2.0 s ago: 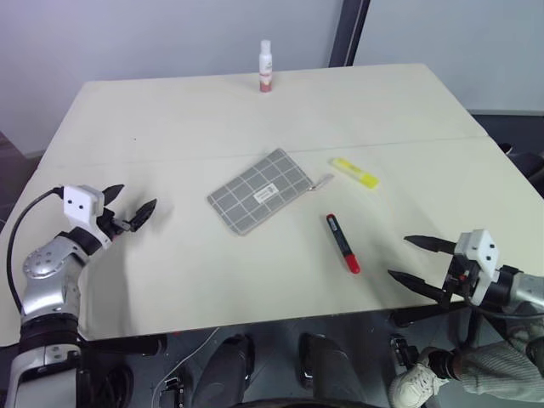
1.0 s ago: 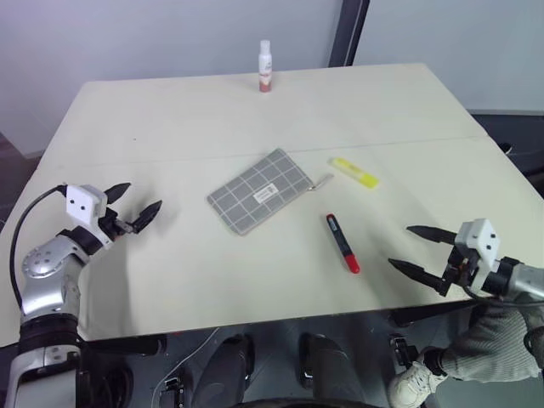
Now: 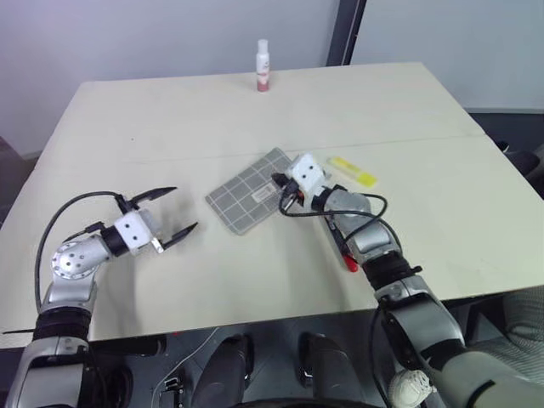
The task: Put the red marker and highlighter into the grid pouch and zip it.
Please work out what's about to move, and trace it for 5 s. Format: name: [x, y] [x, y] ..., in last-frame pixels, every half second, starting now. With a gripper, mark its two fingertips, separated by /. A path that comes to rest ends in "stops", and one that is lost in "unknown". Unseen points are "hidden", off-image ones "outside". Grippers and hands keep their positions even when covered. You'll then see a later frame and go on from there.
gray grid pouch: [258, 190] [250, 191] [252, 183] [254, 182] [255, 182] [254, 183] [254, 180] [252, 179] [246, 183] [244, 184] [250, 179]
red and black marker: [341, 242] [332, 240] [335, 239] [336, 239] [337, 240] [337, 239] [337, 239] [337, 239] [337, 238] [326, 241] [320, 243]
yellow highlighter: [352, 172] [343, 169] stops
left gripper: [178, 187]/[198, 222] [218, 194]/[228, 230] [233, 209]/[234, 217] [230, 212]/[231, 218] [218, 196]/[230, 229] [225, 186]/[235, 220] [235, 197]/[233, 204] [234, 199]/[232, 205] [221, 206]/[218, 213] [219, 207]/[218, 214] [226, 201]/[224, 209]
right gripper: [275, 173]/[271, 176] [286, 178]/[283, 181] [289, 182]/[286, 184] [286, 180]/[282, 183] [279, 173]/[275, 176] [277, 183]/[274, 186] [278, 179]/[272, 184] [280, 162]/[264, 176] [332, 170]/[306, 195] [309, 169]/[288, 185] [301, 173]/[298, 175]

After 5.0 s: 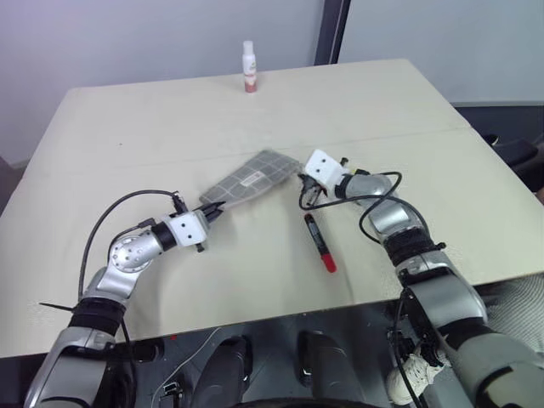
gray grid pouch: [250, 179] [253, 179] [257, 179] [254, 180] [255, 179] [260, 178] [263, 178] [267, 178] [275, 178] [278, 184] [271, 188]
yellow highlighter: [340, 168] [342, 169] [344, 169] [345, 169] [348, 170] [349, 172] [347, 176] [321, 195] [318, 190] [295, 196] [283, 201]
left gripper: [226, 201]/[224, 209] [229, 200]/[226, 208] [231, 199]/[229, 208] [229, 201]/[227, 209] [231, 200]/[228, 209] [236, 198]/[233, 206] [237, 198]/[235, 206] [241, 195]/[239, 203] [248, 194]/[246, 202] [252, 196]/[249, 204] [241, 192]/[238, 201]
right gripper: [301, 173]/[298, 175] [281, 183]/[277, 195] [261, 194]/[256, 215] [296, 188]/[277, 220] [345, 173]/[318, 190] [356, 169]/[335, 176] [354, 179]/[343, 186] [334, 197]/[323, 209] [327, 190]/[318, 201] [296, 185]/[292, 204] [291, 192]/[284, 214]

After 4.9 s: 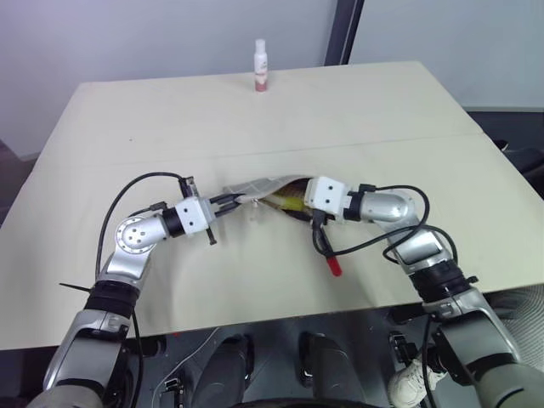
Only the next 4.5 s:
gray grid pouch: [274, 190] [261, 180] [260, 178] [270, 180] [276, 185] [283, 192] [291, 192] [299, 191] [292, 189] [288, 193]
red and black marker: [326, 246] [326, 246] [326, 246] [322, 213] [309, 197] [286, 197] hidden hidden hidden hidden
left gripper: [246, 194]/[242, 202] [224, 186]/[222, 195] [222, 186]/[220, 195] [232, 183]/[229, 192] [245, 193]/[240, 201] [252, 201]/[247, 210] [257, 199]/[253, 208] [263, 198]/[258, 207] [258, 197]/[254, 206] [245, 201]/[245, 208]
right gripper: [285, 187]/[281, 209] [316, 210]/[296, 236] [330, 237]/[310, 256] [326, 208]/[318, 219] [303, 190]/[299, 197] [272, 197]/[269, 203] [277, 205]/[266, 219] [281, 212]/[264, 235] [261, 213]/[255, 220] [326, 212]/[324, 215]

